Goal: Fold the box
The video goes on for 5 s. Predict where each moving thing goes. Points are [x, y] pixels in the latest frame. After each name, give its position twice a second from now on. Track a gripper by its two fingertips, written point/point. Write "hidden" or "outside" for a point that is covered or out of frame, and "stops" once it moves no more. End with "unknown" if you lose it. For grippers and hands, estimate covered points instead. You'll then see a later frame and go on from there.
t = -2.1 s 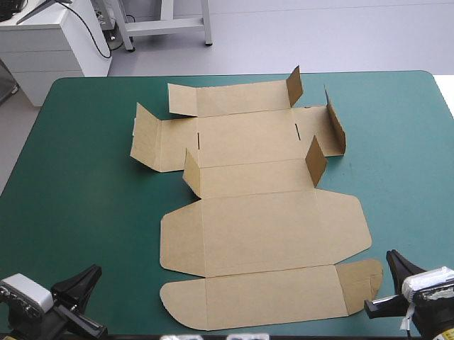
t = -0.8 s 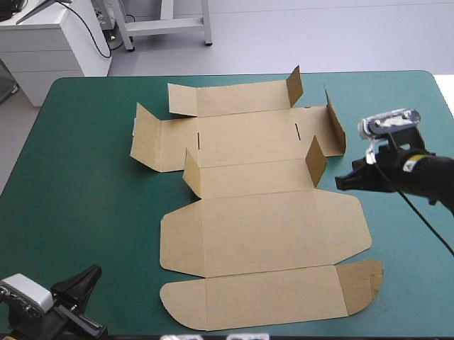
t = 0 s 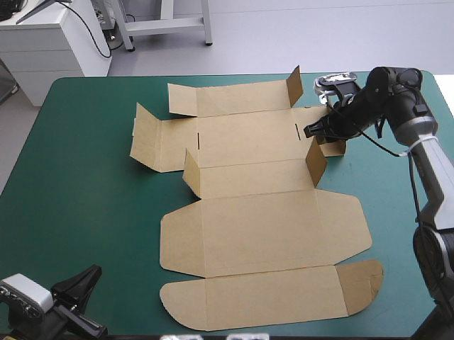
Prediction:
brown cardboard box: [258, 205] [258, 205] [260, 206] [268, 213] [274, 225] [268, 230] [253, 216] [240, 206] stops
left gripper: [94, 266]/[100, 268] [94, 266]/[100, 268] [94, 266]/[100, 268] [94, 266]/[100, 268] [94, 266]/[100, 268] [94, 266]/[100, 268] [94, 266]/[100, 268] [94, 266]/[100, 268] [94, 266]/[100, 268] [89, 258]/[94, 260] [70, 232]/[76, 233]
right gripper: [321, 143]/[333, 142] [310, 155]/[331, 150] [310, 162]/[325, 157] [313, 159]/[316, 157] [294, 157]/[296, 154] [257, 161]/[257, 157] [249, 148]/[249, 144] [245, 141]/[245, 134] [251, 140]/[255, 125] [268, 130]/[278, 116] [302, 138]/[317, 130]

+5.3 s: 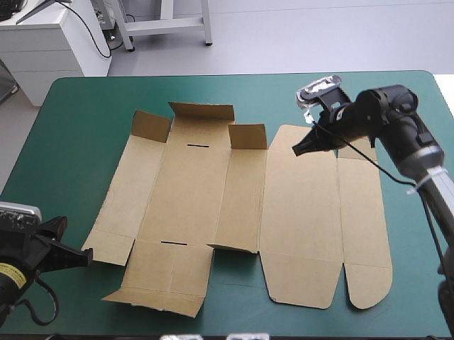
brown cardboard box: [238, 207] [238, 207] [238, 207] [238, 207] [238, 207] [238, 207] [238, 207] [240, 207] [246, 206] [245, 217] [228, 219]
left gripper: [60, 218]/[66, 219] [62, 208]/[68, 209] [84, 200]/[88, 203] [81, 197]/[81, 202] [92, 195]/[91, 201] [110, 194]/[92, 202] [130, 184]/[108, 197] [153, 186]/[126, 193] [146, 193]/[140, 195] [146, 170]/[143, 169] [168, 151]/[166, 148]
right gripper: [321, 142]/[338, 137] [334, 185]/[348, 182] [348, 211]/[354, 210] [348, 212]/[354, 211] [348, 214]/[354, 213] [348, 216]/[355, 214] stops

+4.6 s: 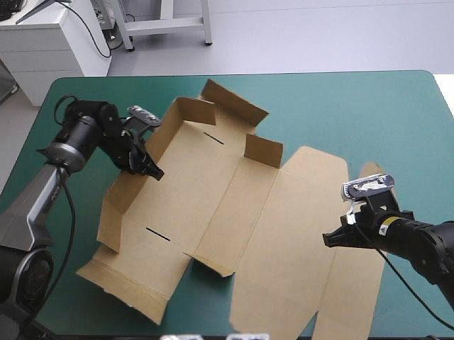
brown cardboard box: [245, 218] [225, 219] [211, 221] [217, 225] [217, 227] [217, 229] [215, 230] stops
left gripper: [147, 166]/[143, 165] [171, 149]/[170, 145] [193, 136]/[193, 131] [201, 147]/[201, 140] [200, 151]/[200, 145] [198, 156]/[198, 151] [197, 159]/[197, 153] stops
right gripper: [348, 215]/[355, 214] [349, 218]/[355, 217] [349, 221]/[355, 220] [347, 215]/[354, 213] [336, 171]/[342, 169] [325, 127]/[331, 125] [313, 120]/[318, 119] [300, 148]/[305, 147] [290, 172]/[294, 171] [282, 201]/[285, 199] [289, 206]/[292, 203]

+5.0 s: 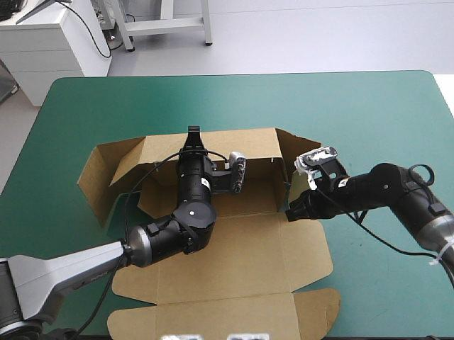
brown cardboard box: [212, 231] [212, 231] [212, 231] [212, 231] [211, 231] [211, 232] [211, 232] [210, 232] [210, 232] [212, 233] [222, 233]
left gripper: [194, 159]/[194, 153] [194, 159]/[194, 153] [194, 159]/[194, 153] [194, 159]/[194, 153] [194, 159]/[194, 153] [194, 159]/[194, 153] [194, 159]/[194, 153] [194, 159]/[194, 153] [194, 159]/[194, 153] [195, 159]/[195, 153] [202, 168]/[203, 149]
right gripper: [289, 206]/[293, 203] [321, 153]/[326, 151] [308, 126]/[313, 124] [299, 137]/[304, 135] [299, 155]/[304, 153] [295, 179]/[299, 176] [291, 192]/[294, 188] [273, 187]/[276, 184] [265, 183]/[270, 180] [270, 169]/[279, 166] [275, 156]/[284, 154]

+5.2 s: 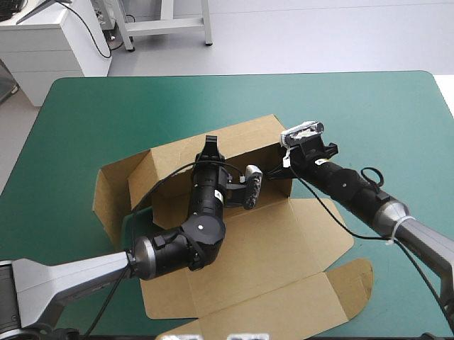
brown cardboard box: [231, 232] [244, 221] [231, 211] [227, 208] [223, 205] [230, 212] [252, 234] [261, 243] [260, 236] [260, 226] [260, 221]
left gripper: [209, 177]/[211, 144] [238, 203]/[241, 177] [240, 214]/[244, 190] [213, 191]/[214, 168] [151, 146]/[160, 133] [92, 127]/[92, 120] [79, 142]/[78, 135] [80, 141]/[78, 135] stops
right gripper: [278, 151]/[285, 149] [282, 136]/[288, 135] [285, 133]/[291, 132] [287, 133]/[292, 132] [288, 133]/[294, 132] [292, 137]/[298, 137] [305, 149]/[310, 148] [314, 155]/[320, 154] [310, 152]/[317, 151] [308, 147]/[314, 146] [308, 144]/[321, 143]

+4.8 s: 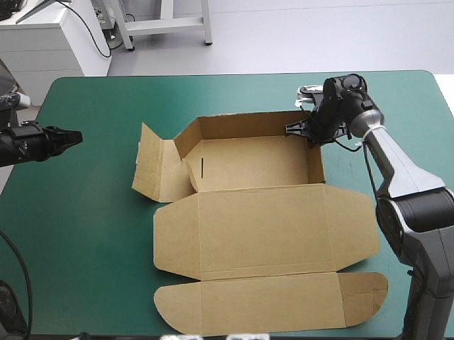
brown cardboard box: [260, 222] [260, 220] [259, 220] [258, 220] [262, 215] [266, 192] [263, 178] [249, 173] [260, 172] [272, 172] [280, 178]
left gripper: [82, 140]/[81, 133] [82, 140]/[81, 133] [82, 140]/[81, 133] [82, 140]/[81, 133] [82, 140]/[82, 134] [83, 140]/[82, 134] [85, 136]/[84, 130] [145, 141]/[144, 134] [163, 136]/[162, 129] [177, 131]/[177, 124] [177, 131]/[177, 124]
right gripper: [310, 147]/[316, 146] [304, 139]/[330, 138] [306, 157]/[326, 156] [307, 162]/[316, 160] [307, 152]/[314, 150] [319, 129]/[326, 128] [338, 115]/[345, 114] [324, 108]/[330, 107] [320, 108]/[326, 107] [317, 109]/[324, 108] [321, 114]/[327, 113]

